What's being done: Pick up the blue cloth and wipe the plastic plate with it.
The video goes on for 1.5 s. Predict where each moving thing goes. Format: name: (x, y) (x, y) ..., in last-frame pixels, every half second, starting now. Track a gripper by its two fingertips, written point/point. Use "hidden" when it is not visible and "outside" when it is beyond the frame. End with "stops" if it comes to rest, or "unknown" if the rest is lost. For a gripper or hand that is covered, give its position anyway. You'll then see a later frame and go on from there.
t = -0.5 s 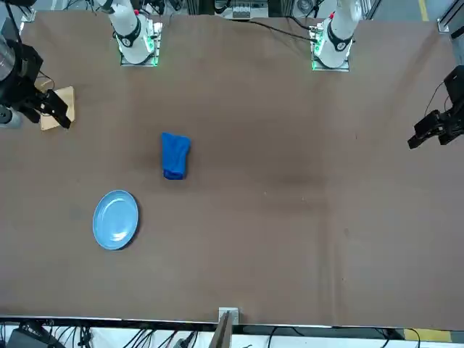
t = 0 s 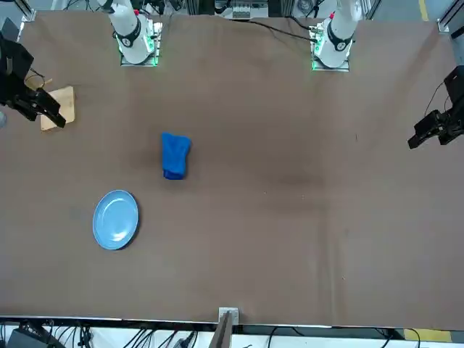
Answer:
left gripper: (63, 128)/(65, 125) (66, 128)/(67, 125) (68, 129)/(70, 126) (73, 132)/(75, 129)

